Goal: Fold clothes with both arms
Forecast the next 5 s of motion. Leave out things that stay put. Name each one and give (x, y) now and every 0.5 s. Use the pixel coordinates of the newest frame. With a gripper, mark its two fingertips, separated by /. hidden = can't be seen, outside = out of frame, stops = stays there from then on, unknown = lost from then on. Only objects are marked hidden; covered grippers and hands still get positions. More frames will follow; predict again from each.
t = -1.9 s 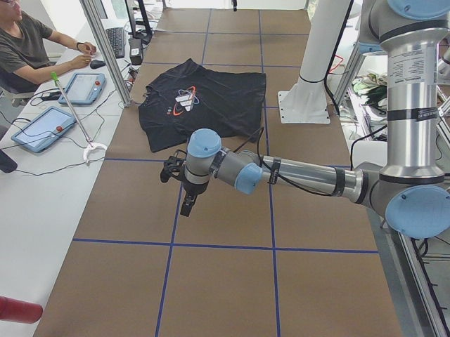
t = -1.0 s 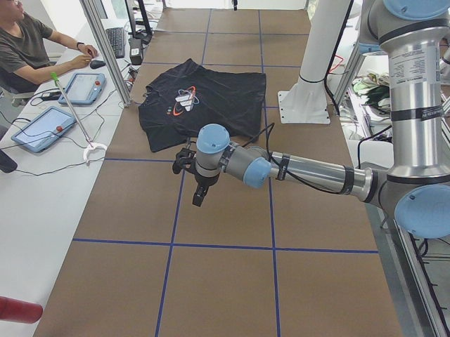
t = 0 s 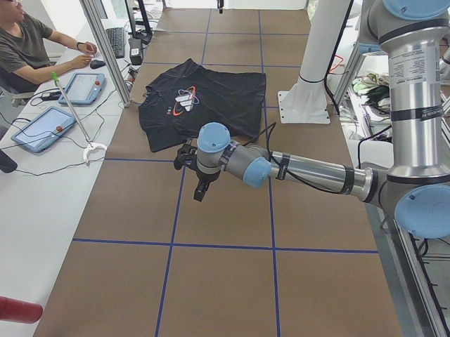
robot's left gripper: (200, 197)/(210, 176) (199, 194)/(210, 173) (196, 188)/(205, 167) (196, 187)/(205, 167) (196, 186)/(205, 166) (196, 186)/(205, 165) (196, 185)/(205, 165) (196, 185)/(205, 165) (196, 185)/(205, 165) (195, 183)/(204, 163) (184, 164)/(193, 145)
robot's right gripper: (222, 15)/(220, 10) (204, 32)/(204, 28) (189, 52)/(190, 47) (188, 57)/(189, 52) (191, 61)/(192, 56) (192, 62)/(193, 58) (192, 61)/(192, 61) (191, 57)/(191, 57) (189, 67)/(189, 67) (186, 81)/(186, 81) (187, 85)/(188, 82)

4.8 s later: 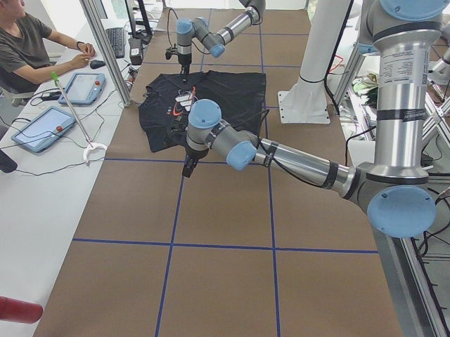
robot's left gripper: (188, 173)/(198, 154) (172, 151)/(181, 133) (158, 148)/(167, 134) (154, 151)/(162, 140) (151, 153)/(157, 145) (151, 152)/(155, 147) (151, 145)/(151, 145) (160, 117)/(160, 117) (166, 107)/(166, 106) (160, 107)/(160, 106) (160, 106)/(160, 104)
robot's right gripper: (187, 85)/(188, 83) (190, 82)/(192, 76) (205, 69)/(206, 64) (208, 66)/(210, 61) (209, 64)/(210, 58) stops

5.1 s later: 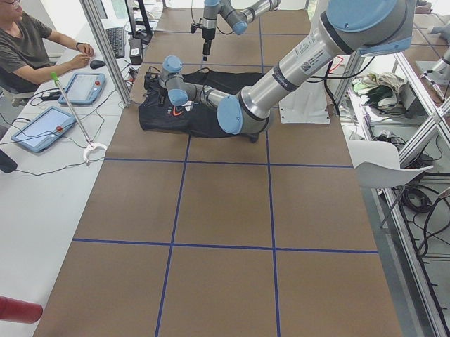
robot's left gripper: (160, 104)/(161, 100) (170, 100)/(172, 87) (179, 102)/(182, 87) (186, 101)/(188, 87) (185, 101)/(187, 86) (184, 103)/(186, 88) (184, 104)/(186, 89) (184, 105)/(186, 90) (183, 107)/(185, 92) (184, 109)/(186, 95) (199, 115)/(199, 99)
robot's right gripper: (207, 62)/(209, 57) (219, 63)/(224, 59) (243, 64)/(250, 60) (256, 72)/(262, 67) (262, 75)/(268, 70) (264, 76)/(269, 71) (265, 78)/(271, 72) (266, 77)/(269, 75) (266, 75)/(266, 75) (266, 73)/(266, 73) (268, 67)/(268, 67)

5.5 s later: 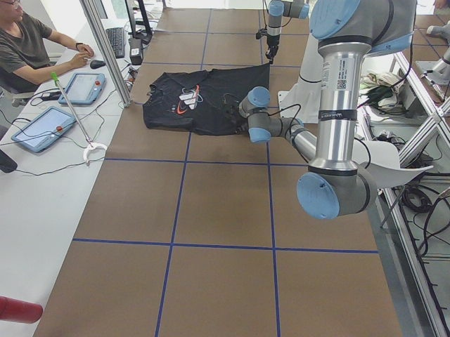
black printed T-shirt: (207, 101) (207, 101) (207, 101) (207, 101) (207, 100) (207, 100) (210, 99) (212, 98) (205, 97) (199, 97) (194, 97)
robot's left gripper: (233, 129)/(230, 114) (255, 139)/(252, 125) (259, 138)/(256, 126) (260, 139)/(257, 129) (259, 135)/(257, 131) (259, 130)/(259, 129) (271, 118)/(271, 118) (270, 107)/(270, 106) (249, 100)/(249, 100) (222, 99)/(222, 99) (201, 105)/(201, 105)
robot's right gripper: (272, 65)/(272, 65) (272, 65)/(272, 65) (272, 65)/(272, 65) (272, 65)/(272, 65) (272, 65)/(272, 65) (273, 65)/(273, 65) (274, 60)/(274, 60) (268, 52)/(268, 52) (255, 44)/(255, 44) (237, 39)/(237, 39) (212, 38)/(212, 38)

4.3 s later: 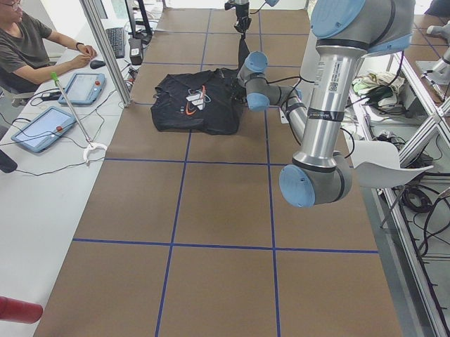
black printed T-shirt: (200, 97) (196, 97) (192, 97) (188, 97) (187, 98) (186, 100) (186, 102) (186, 102) (186, 102) (186, 102) (201, 99)
robot's left gripper: (234, 98)/(234, 98) (209, 103)/(209, 103) (191, 107)/(190, 106) (175, 115)/(175, 115) (164, 123)/(164, 122) (158, 128)/(156, 118) (157, 125)/(155, 114) (158, 125)/(155, 114) (158, 126)/(155, 115) (158, 125)/(155, 115) (159, 122)/(157, 111)
robot's right gripper: (245, 40)/(245, 40) (222, 38)/(222, 38) (200, 43)/(200, 43) (185, 51)/(185, 51) (181, 58)/(181, 58) (176, 60)/(182, 56) (197, 63)/(204, 59) (211, 71)/(218, 67) (214, 73)/(219, 69) (217, 73)/(218, 73) (229, 66)/(229, 66)

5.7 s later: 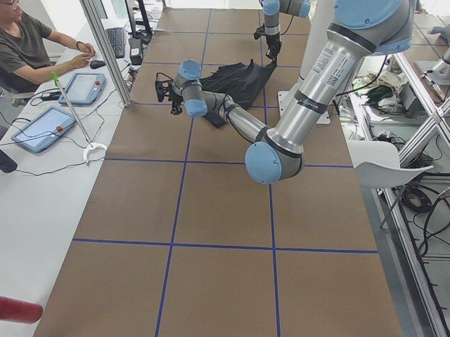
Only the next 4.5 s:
black printed T-shirt: (232, 92) (232, 92) (233, 91) (233, 91) (233, 91) (230, 93) (222, 97) (214, 101) (208, 103) (202, 104)
robot's left gripper: (173, 112)/(171, 101) (200, 112)/(198, 100) (217, 125)/(215, 116) (221, 126)/(219, 118) (219, 128)/(217, 121) (217, 126)/(217, 125) (198, 123)/(198, 123) (160, 118)/(160, 117) (150, 113)/(150, 112) (159, 118)/(160, 104)
robot's right gripper: (275, 64)/(276, 63) (269, 58)/(276, 52) (253, 50)/(262, 44) (244, 52)/(253, 47) (243, 52)/(252, 46) (243, 52)/(252, 46) (243, 52)/(252, 46) (242, 51)/(252, 46) (240, 52)/(250, 47) (236, 68)/(245, 61)

